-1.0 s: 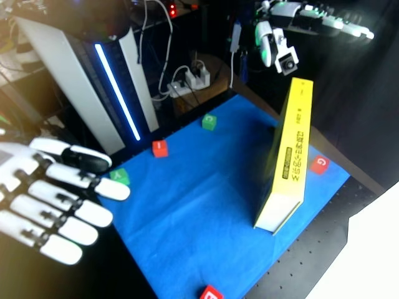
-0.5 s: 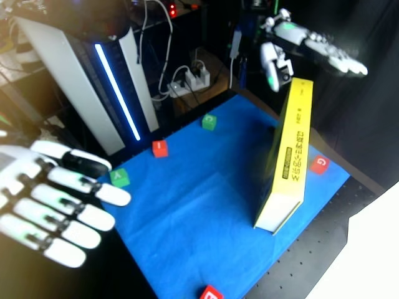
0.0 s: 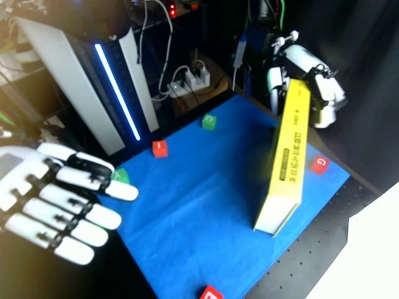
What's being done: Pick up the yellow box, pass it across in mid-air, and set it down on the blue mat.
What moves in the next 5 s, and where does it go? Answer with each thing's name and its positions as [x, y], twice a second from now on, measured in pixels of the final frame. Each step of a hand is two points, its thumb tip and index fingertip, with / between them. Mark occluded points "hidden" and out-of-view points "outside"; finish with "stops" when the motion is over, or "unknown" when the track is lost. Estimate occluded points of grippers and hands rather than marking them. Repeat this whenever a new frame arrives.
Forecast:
yellow box: [283, 158] [264, 152] [216, 146] [209, 141] [213, 137] [209, 144] [199, 149] [160, 178] [159, 192] [160, 197] [160, 196]
left robot hand: [113, 171]/[137, 194] [115, 173]/[140, 189] [128, 125]/[162, 121] [161, 145]/[211, 151] [163, 148]/[206, 163] [156, 142]/[196, 161] [128, 142]/[168, 163] [78, 174]/[117, 199] [84, 185]/[120, 222] [95, 192]/[147, 248] [102, 187]/[162, 236]
right robot hand: [276, 113]/[320, 123] [260, 107]/[289, 113] [239, 81]/[263, 101] [229, 70]/[247, 91] [228, 67]/[242, 87] [227, 67]/[249, 89] [251, 65]/[319, 70] [266, 80]/[337, 59] [270, 82]/[338, 59] [271, 83]/[337, 60] [272, 84]/[337, 62]

